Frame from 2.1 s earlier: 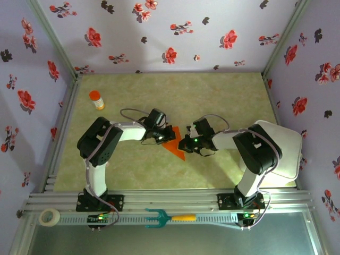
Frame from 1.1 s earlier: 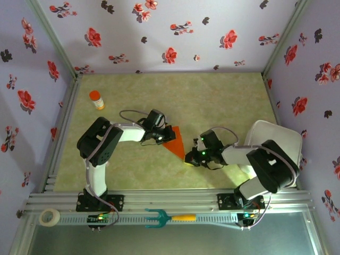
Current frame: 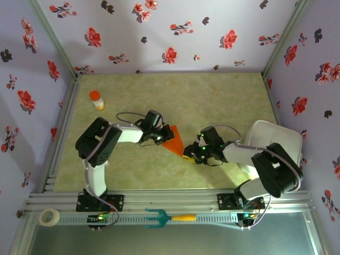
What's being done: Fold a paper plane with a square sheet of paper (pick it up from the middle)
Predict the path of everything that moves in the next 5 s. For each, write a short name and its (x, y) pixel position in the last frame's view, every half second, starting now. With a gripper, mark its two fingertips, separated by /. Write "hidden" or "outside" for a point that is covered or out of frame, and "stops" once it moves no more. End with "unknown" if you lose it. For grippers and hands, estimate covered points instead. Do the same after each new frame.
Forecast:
orange folded paper: (174, 140) (174, 140) (173, 140) (173, 140) (172, 140) (178, 135) (184, 131) (192, 124) (190, 126) (186, 131) (182, 136)
robot's left gripper: (174, 137)/(174, 137) (174, 137)/(174, 137) (174, 137)/(174, 137) (173, 137)/(174, 137) (173, 135)/(174, 134) (168, 130)/(170, 129) (162, 129)/(164, 128) (157, 129)/(161, 127) (152, 128)/(155, 126) (147, 128)/(151, 125) (147, 129)/(151, 126)
robot's right gripper: (183, 155)/(187, 158) (184, 155)/(188, 158) (182, 153)/(186, 156) (181, 148)/(182, 150) (181, 147)/(181, 147) (184, 146)/(185, 147) (191, 139)/(192, 139) (198, 136)/(199, 136) (203, 134)/(204, 134) (184, 147)/(186, 146) (180, 142)/(185, 141)

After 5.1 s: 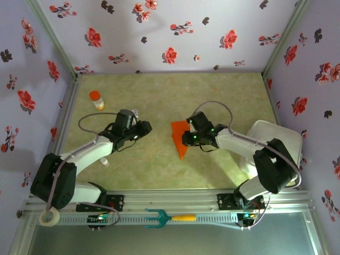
robot's left gripper: (147, 129)/(151, 127) (153, 132)/(155, 131) (168, 131)/(169, 131) (177, 131)/(177, 131) (175, 138)/(175, 138) stops
robot's right gripper: (183, 141)/(186, 141) (179, 146)/(180, 146) (176, 144)/(178, 146) (188, 141)/(190, 143) (190, 140)/(194, 144) (188, 141)/(191, 145) (187, 134)/(191, 138) (186, 136)/(190, 139) (183, 137)/(188, 141) (185, 138)/(190, 142) (186, 139)/(190, 143)

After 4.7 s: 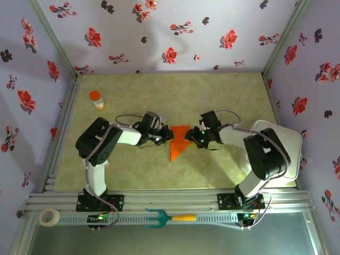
robot's left gripper: (174, 137)/(175, 137) (175, 137)/(175, 137) (174, 137)/(175, 137) (174, 137)/(175, 137) (174, 137)/(175, 137) (174, 137)/(175, 137) (174, 137)/(174, 137) (173, 137)/(176, 136) (174, 147)/(181, 149) (173, 146)/(180, 151) (172, 146)/(177, 150)
robot's right gripper: (186, 139)/(191, 143) (186, 139)/(191, 143) (185, 138)/(190, 142) (186, 138)/(190, 142) (184, 135)/(188, 138) (182, 132)/(185, 134) (182, 131)/(182, 132) (187, 135)/(188, 135) (187, 132)/(188, 132) stops

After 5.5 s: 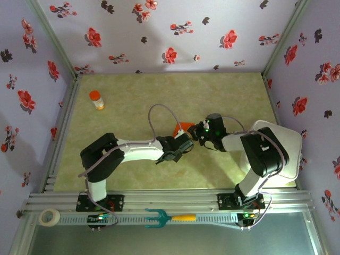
orange folded paper: (181, 136) (181, 137) (181, 137) (183, 137) (185, 137) (187, 137) (188, 137) stops
robot's left gripper: (172, 146)/(176, 149) (173, 147)/(175, 148) (174, 149)/(175, 149) (177, 150)/(177, 151) (181, 149)/(181, 150) (183, 149)/(183, 149) stops
robot's right gripper: (187, 131)/(187, 131) (187, 131)/(187, 131) (190, 131)/(193, 136) (194, 133)/(199, 138) (194, 137)/(198, 141) (190, 137)/(191, 138) (186, 137)/(187, 138) (186, 138)/(186, 138) (187, 137)/(187, 138) stops

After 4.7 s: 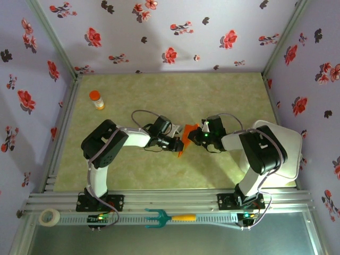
robot's left gripper: (184, 150)/(185, 150) (184, 150)/(184, 150) (184, 149)/(184, 149) (184, 149)/(184, 149) (184, 149)/(184, 149) (184, 149)/(184, 149) (184, 150)/(184, 150) (183, 152)/(183, 152) (182, 152)/(183, 152) (180, 155)/(181, 155) (179, 156)/(180, 156)

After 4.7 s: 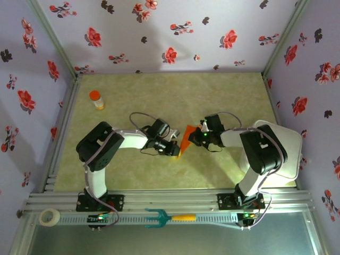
robot's left gripper: (180, 155)/(180, 155) (178, 157)/(178, 157) (174, 158)/(176, 158) (184, 146)/(184, 146) (187, 152)/(188, 152) (184, 154)/(184, 154) (178, 159)/(178, 159) (187, 145)/(187, 145) (185, 147)/(185, 147) stops

